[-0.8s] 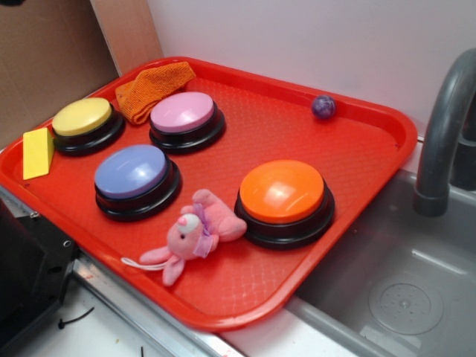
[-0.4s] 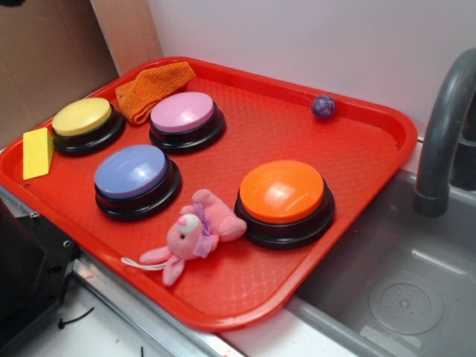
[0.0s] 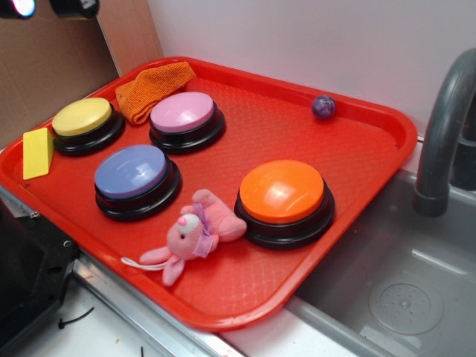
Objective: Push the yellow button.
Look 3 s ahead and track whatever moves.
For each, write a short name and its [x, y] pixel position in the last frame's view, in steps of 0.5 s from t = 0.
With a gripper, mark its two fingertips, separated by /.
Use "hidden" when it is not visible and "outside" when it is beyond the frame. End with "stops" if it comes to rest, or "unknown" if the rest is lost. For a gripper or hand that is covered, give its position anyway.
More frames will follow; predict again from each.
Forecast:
robot's right gripper: [38, 20]/[90, 20] [57, 75]/[103, 73] [65, 101]/[107, 108] [64, 94]/[106, 105] [58, 58]/[100, 66] [56, 47]/[99, 54] [57, 41]/[100, 49]

